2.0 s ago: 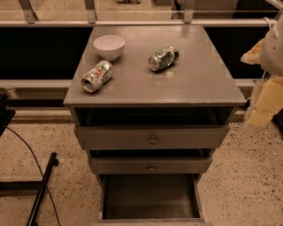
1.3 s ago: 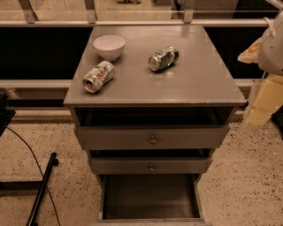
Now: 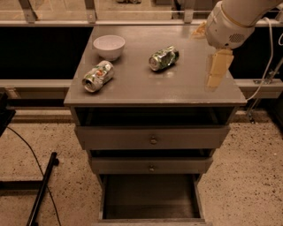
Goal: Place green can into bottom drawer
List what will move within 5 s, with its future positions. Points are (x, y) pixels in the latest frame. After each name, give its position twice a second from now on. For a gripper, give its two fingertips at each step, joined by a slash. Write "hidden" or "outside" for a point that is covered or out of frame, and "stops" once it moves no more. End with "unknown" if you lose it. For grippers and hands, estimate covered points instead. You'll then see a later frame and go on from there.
robot gripper: (191, 36)/(210, 90) (192, 31)/(211, 86) (187, 32)/(209, 85) (176, 31)/(202, 80) (165, 34)/(195, 76) (160, 36)/(192, 77) (157, 36)/(189, 75) (159, 40)/(183, 71) (159, 48)/(176, 68) (157, 48)/(172, 69) (157, 48)/(171, 70)

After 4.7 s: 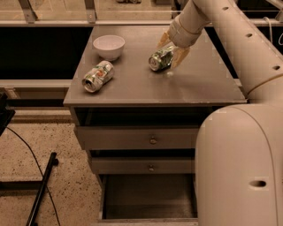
green can: (164, 58) (163, 58) (163, 58) (163, 58) (163, 58) (161, 60) (165, 58) (174, 57) (188, 76) (201, 98) (210, 112)
robot gripper: (157, 48)/(172, 69) (156, 48)/(170, 70) (155, 50)/(169, 72) (154, 52)/(167, 73) (153, 52)/(164, 71) (151, 54)/(163, 73) (153, 52)/(164, 71) (159, 51)/(168, 71) (174, 65)/(178, 88) (190, 83)/(189, 108) (201, 98)/(199, 121)

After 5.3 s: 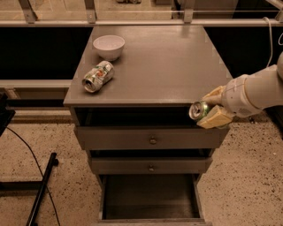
green can: (209, 115) (203, 131) (201, 146) (200, 157) (204, 161) (208, 166) (208, 168) (203, 172) (190, 182) (187, 187) (187, 191)
robot gripper: (200, 100)/(197, 124) (196, 116)/(190, 140) (197, 132)/(188, 155) (199, 143)/(189, 166) (204, 149)/(194, 169) (208, 154)/(199, 173) (209, 156)/(200, 175) (205, 160)/(197, 178) (193, 169)/(187, 188) (189, 174)/(184, 193) (189, 178)/(185, 198)

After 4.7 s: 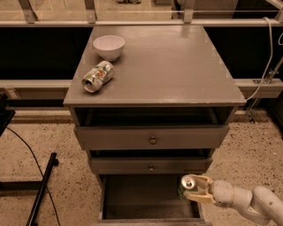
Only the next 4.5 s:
green can: (187, 187) (187, 193) (187, 195) (185, 198) (181, 203) (180, 203) (179, 203) (178, 203) (176, 202) (175, 200)
robot gripper: (189, 175)/(183, 194) (189, 180)/(185, 200) (188, 183)/(185, 203) (185, 186)/(184, 205) (180, 192)/(181, 211) (178, 193)/(180, 211) (177, 194)/(178, 211) (176, 194)/(177, 211) (175, 193)/(176, 210) (174, 192)/(175, 209)

